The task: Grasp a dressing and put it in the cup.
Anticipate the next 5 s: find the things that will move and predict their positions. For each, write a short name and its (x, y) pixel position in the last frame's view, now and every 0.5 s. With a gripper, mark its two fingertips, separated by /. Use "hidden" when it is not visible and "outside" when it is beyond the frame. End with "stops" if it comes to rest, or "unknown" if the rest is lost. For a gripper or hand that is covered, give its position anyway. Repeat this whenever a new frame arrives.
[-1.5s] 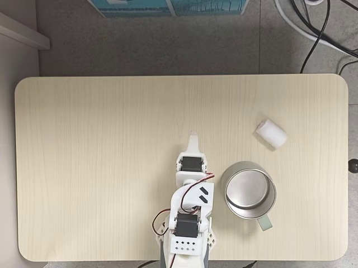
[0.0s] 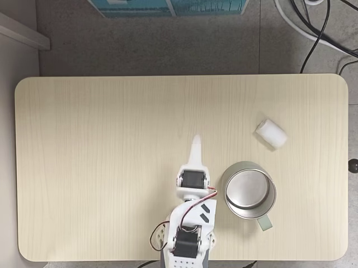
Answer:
white gauze dressing roll: (272, 134) (272, 134) (272, 134) (272, 134) hidden hidden (276, 148) (267, 163) (258, 186) (251, 192) (244, 188)
white robot gripper: (197, 134)/(197, 138) (230, 132)/(229, 136) (282, 125)/(272, 140) (287, 119)/(267, 144) (282, 124)/(267, 144) (278, 128)/(267, 143) (279, 136)/(269, 150) (270, 155)/(261, 169) (260, 176)/(252, 191) (260, 181)/(249, 199) (264, 178)/(249, 200)

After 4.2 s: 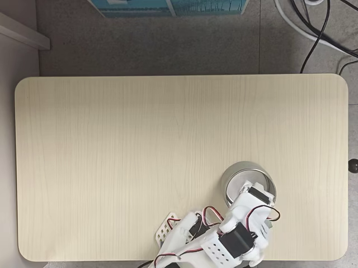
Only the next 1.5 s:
white gauze dressing roll: (255, 195) (248, 191) (241, 186) (246, 185)
white robot gripper: (258, 184)/(249, 199) (262, 180)/(249, 200) (266, 176)/(249, 201) (264, 177)/(247, 202)

